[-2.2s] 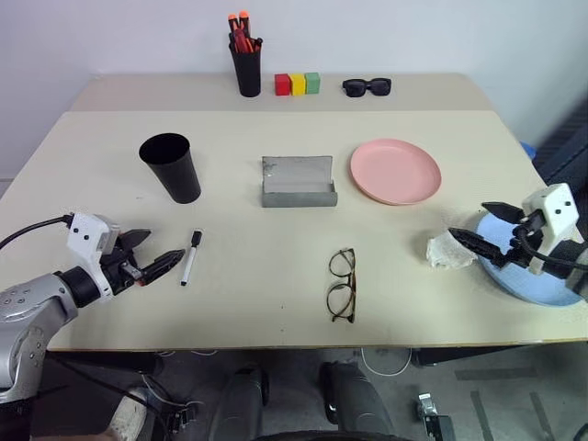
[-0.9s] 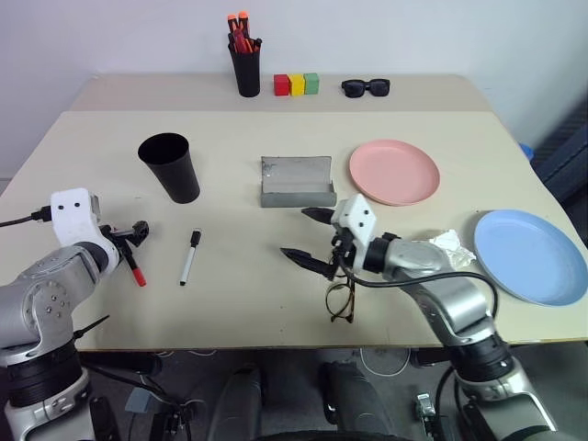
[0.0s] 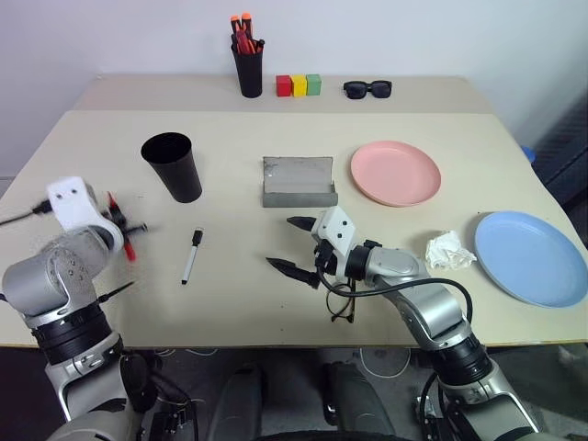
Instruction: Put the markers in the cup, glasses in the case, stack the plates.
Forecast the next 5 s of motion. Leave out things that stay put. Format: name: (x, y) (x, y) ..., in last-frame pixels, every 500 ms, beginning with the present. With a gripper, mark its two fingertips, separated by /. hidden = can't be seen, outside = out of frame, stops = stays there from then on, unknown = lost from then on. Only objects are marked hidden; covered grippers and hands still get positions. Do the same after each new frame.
red marker: (120, 226) (104, 118) hidden hidden hidden (159, 163) (159, 163) hidden hidden hidden hidden
white marker with black cap: (190, 257) (190, 257) (190, 257) (190, 257) (190, 257) (185, 257) (189, 230) (175, 134) (143, 97) hidden hidden
left gripper: (120, 220)/(112, 218) (108, 115)/(100, 115) (134, 92)/(116, 94) (165, 110)/(131, 116) (159, 142)/(124, 146) (183, 227)/(158, 225) (196, 222)/(186, 220) (182, 125)/(173, 124) (146, 87)/(137, 88) (151, 106)/(128, 110) (202, 117)/(171, 111)
right gripper: (266, 258)/(286, 220) (266, 202)/(297, 171) (264, 178)/(300, 151) (260, 186)/(296, 158) (270, 204)/(300, 171) (286, 236)/(306, 195) (286, 239)/(306, 198) (270, 206)/(299, 170) (257, 181)/(293, 149) (255, 181)/(291, 150) (272, 185)/(305, 152)

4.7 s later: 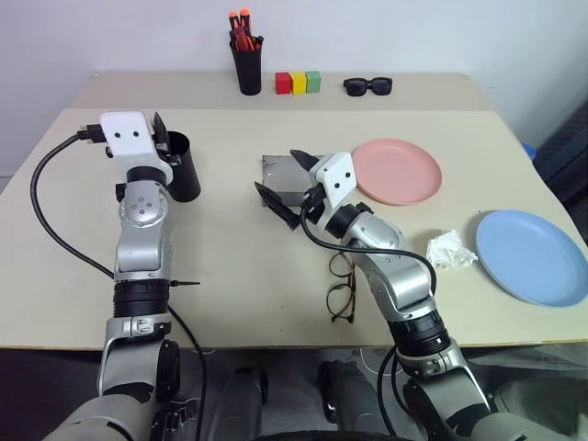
gray glasses case: (299, 182) (299, 182) (299, 182) (299, 182) (293, 214) (288, 232) (288, 232) (271, 232) (253, 233) stops
tortoiseshell eyeglasses: (343, 285) (343, 285) (343, 285) (343, 285) (343, 285) (343, 285) (343, 285) (345, 283) (322, 236) (263, 208) (248, 230)
left gripper: (156, 111)/(123, 116) (233, 120)/(203, 108) (294, 180)/(271, 156) (298, 201)/(289, 190) (285, 240)/(281, 229) (283, 269)/(281, 240) (280, 287)/(278, 256) (282, 291)/(277, 259) (248, 276)/(237, 250) (197, 276)/(181, 255) (196, 275)/(179, 255)
right gripper: (254, 182)/(289, 151) (284, 187)/(316, 152) (340, 232)/(366, 194) (365, 243)/(394, 206) (356, 264)/(383, 230) (347, 280)/(372, 255) (339, 281)/(350, 271) (344, 281)/(348, 277) (323, 237)/(326, 231) (262, 211)/(264, 205) (247, 236)/(251, 229)

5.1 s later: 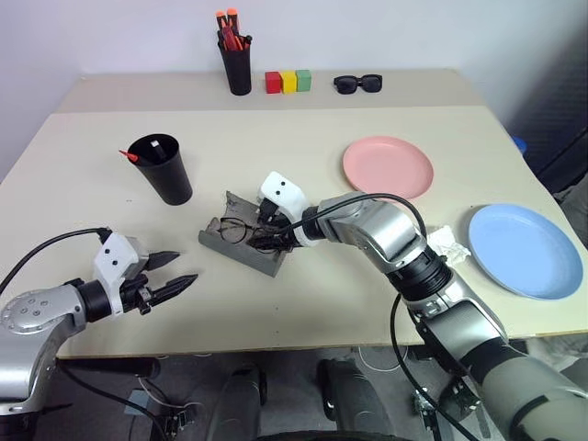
gray glasses case: (249, 233) (249, 233) (249, 239) (249, 245) stops
pink plate: (395, 172) (395, 172) (395, 172) (395, 172) (395, 172) (396, 171) (416, 163) (502, 172) (553, 245) (536, 256) (536, 256)
crumpled white tissue: (450, 250) hidden hidden hidden (450, 250) (450, 250) (450, 250) (450, 250) (450, 250) (451, 251) (462, 245)
left gripper: (198, 275)/(181, 254) (242, 205)/(231, 200) (246, 215)/(238, 210) (251, 225)/(244, 219) (253, 236)/(247, 231) (282, 241)/(279, 236) (311, 250)/(308, 246) (341, 257)/(338, 252) (358, 269)/(356, 265) (352, 264)/(349, 261) (345, 260)/(342, 256)
right gripper: (247, 243)/(251, 235) (266, 232)/(278, 205) (279, 237)/(292, 210) (291, 243)/(305, 215) (302, 245)/(317, 218) (370, 198)/(381, 185) (400, 199)/(409, 189) (482, 214)/(491, 203) (532, 282)/(543, 268) (487, 280)/(508, 261) (454, 261)/(478, 244)

